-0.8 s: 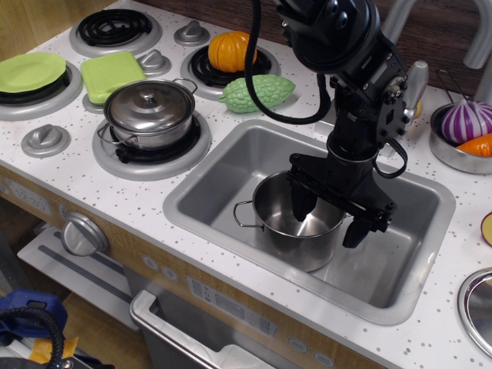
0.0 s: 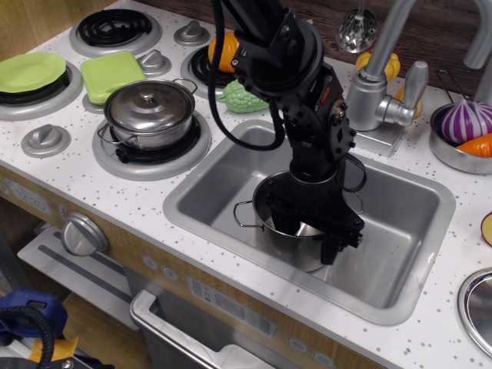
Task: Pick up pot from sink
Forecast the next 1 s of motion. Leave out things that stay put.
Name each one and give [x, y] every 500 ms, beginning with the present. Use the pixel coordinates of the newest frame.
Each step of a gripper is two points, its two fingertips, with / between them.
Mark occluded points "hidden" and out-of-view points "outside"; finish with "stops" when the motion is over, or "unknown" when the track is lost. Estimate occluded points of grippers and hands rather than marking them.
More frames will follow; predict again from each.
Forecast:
open steel pot: [298, 218] [281, 220] [279, 211]
black gripper: [286, 235]/[327, 263] [302, 247]/[315, 258] [309, 237]/[317, 247]

